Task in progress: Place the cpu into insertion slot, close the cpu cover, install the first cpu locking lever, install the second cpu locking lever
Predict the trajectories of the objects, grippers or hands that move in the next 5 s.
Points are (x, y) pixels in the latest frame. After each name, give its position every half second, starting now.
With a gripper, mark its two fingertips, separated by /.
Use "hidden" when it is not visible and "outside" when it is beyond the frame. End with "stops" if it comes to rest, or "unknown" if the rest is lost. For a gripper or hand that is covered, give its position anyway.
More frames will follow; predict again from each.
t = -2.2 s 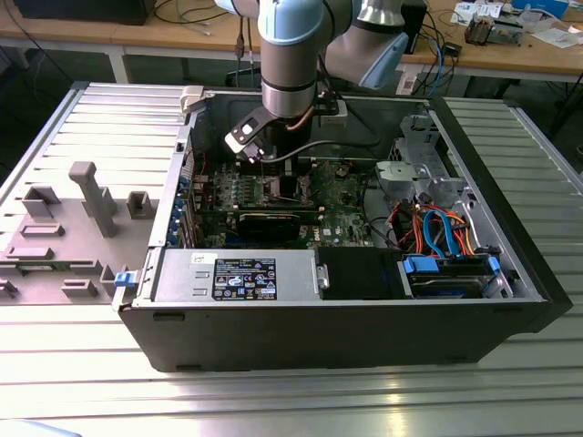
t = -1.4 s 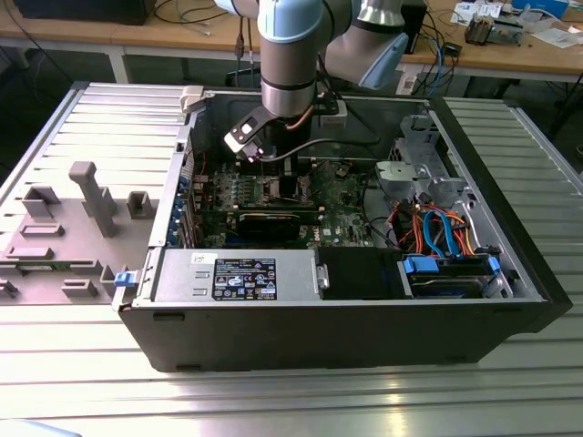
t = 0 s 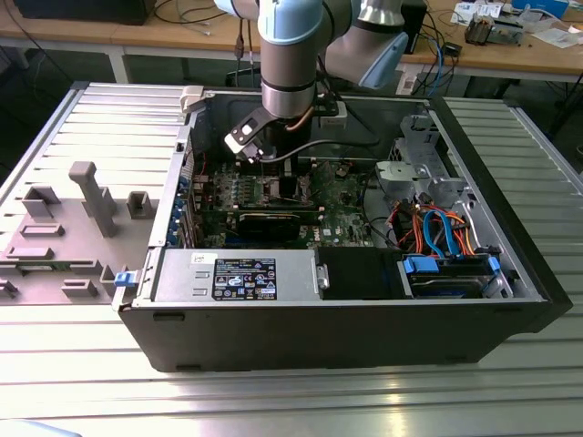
gripper: (286, 202)/(285, 184) (286, 202)/(285, 184) (286, 203)/(285, 182) (286, 202)/(285, 180) (287, 196)/(286, 174) (287, 196)/(286, 174) (287, 196)/(286, 174) (287, 192)/(286, 181) (286, 187)/(286, 185) stops

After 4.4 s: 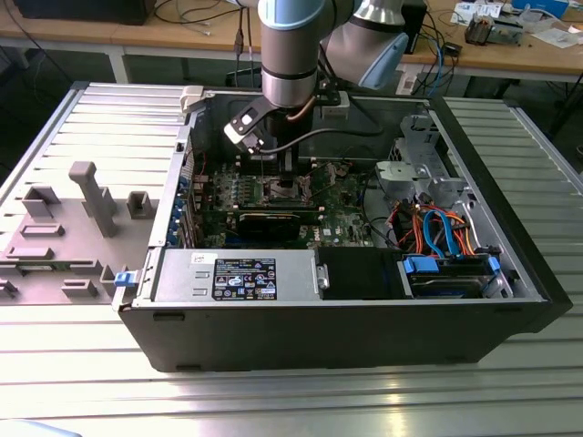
gripper: (286, 186)/(286, 186) (286, 185)/(286, 185) (286, 185)/(286, 184) (287, 183)/(287, 183) (287, 181)/(287, 181) (287, 181)/(287, 181) (287, 179)/(287, 179) (287, 178)/(287, 177) (287, 176)/(287, 175) (288, 173)/(288, 173) (288, 170)/(288, 170)

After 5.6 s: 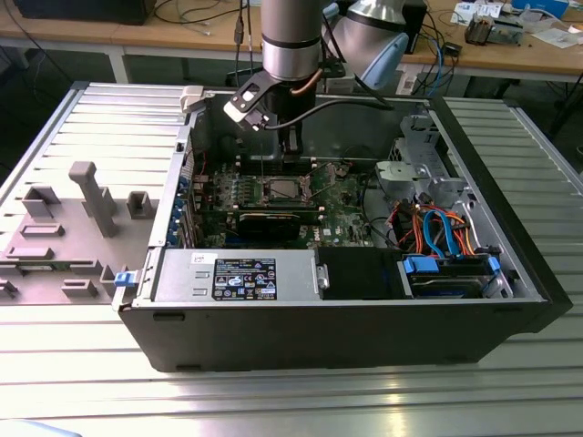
gripper: (288, 170)/(288, 170) (288, 170)/(288, 170) (288, 170)/(288, 169) (288, 169)/(288, 168) (288, 165)/(288, 165) (289, 161)/(289, 161) (289, 159)/(289, 159) (294, 159)/(294, 159) (301, 160)/(301, 159) (310, 160)/(310, 160) (319, 162)/(319, 162)

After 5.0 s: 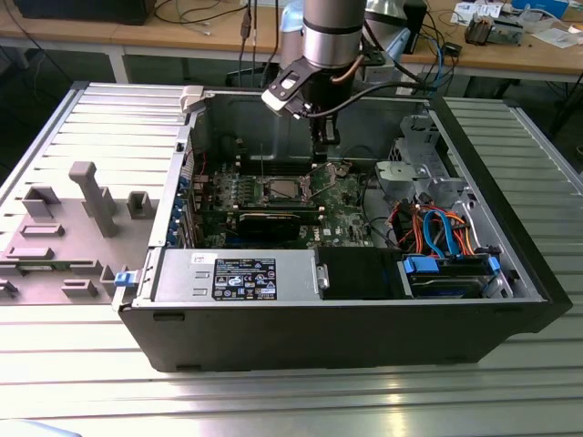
gripper: (319, 162)/(319, 162) (329, 164)/(329, 163) (338, 165)/(338, 165) (343, 166)/(343, 166) (345, 167)/(345, 167) (346, 169)/(345, 169) (345, 171)/(345, 171) (344, 171)/(344, 171) (343, 171)/(343, 171) (340, 171)/(340, 171) (337, 171)/(336, 171)

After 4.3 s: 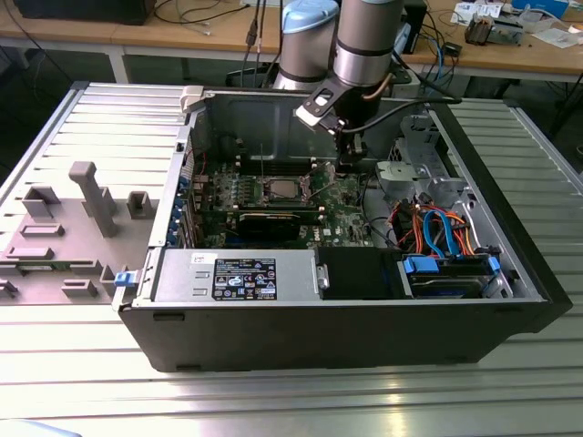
gripper: (342, 171)/(342, 171) (338, 171)/(338, 171) (334, 171)/(334, 171) (332, 171)/(332, 171) (330, 171)/(330, 171) (328, 171)/(328, 171) (327, 171)/(326, 171) (324, 171)/(324, 171) stops

